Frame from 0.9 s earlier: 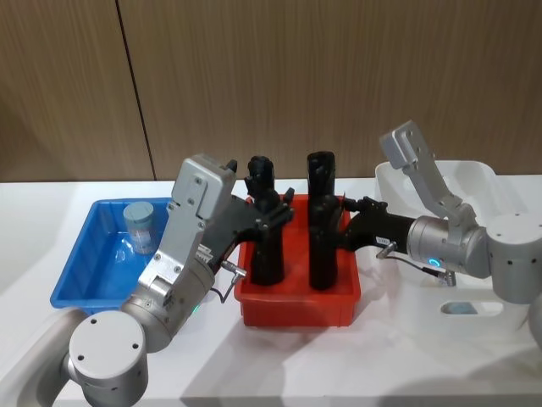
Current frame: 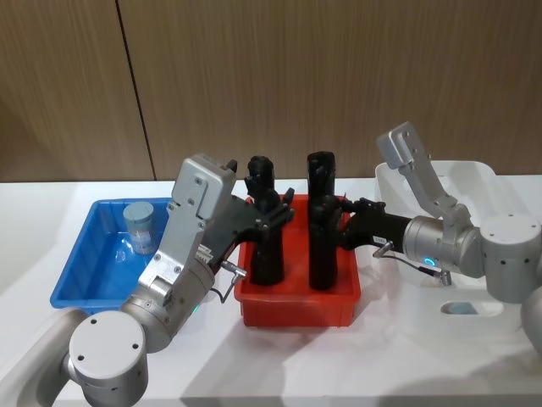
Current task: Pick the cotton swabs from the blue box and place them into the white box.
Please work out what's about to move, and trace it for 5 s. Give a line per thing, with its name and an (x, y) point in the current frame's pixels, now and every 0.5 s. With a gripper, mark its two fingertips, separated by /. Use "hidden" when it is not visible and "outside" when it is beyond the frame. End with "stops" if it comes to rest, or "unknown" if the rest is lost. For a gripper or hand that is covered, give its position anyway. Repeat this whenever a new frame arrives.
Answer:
black wrapped cylinder: (324, 242) (325, 237) (327, 231) (331, 222) (343, 197) (356, 173) (389, 173) (422, 173) (455, 173) (441, 199) (427, 225)
robot's right gripper: (313, 228)/(343, 206) (317, 223)/(336, 209) (319, 218)/(337, 205) (327, 204)/(345, 192) (340, 182)/(359, 170) (357, 153)/(377, 142) (387, 125)/(409, 114) (432, 122)/(455, 111) (457, 160)/(481, 150) (451, 192)/(485, 177) (443, 202)/(489, 183)

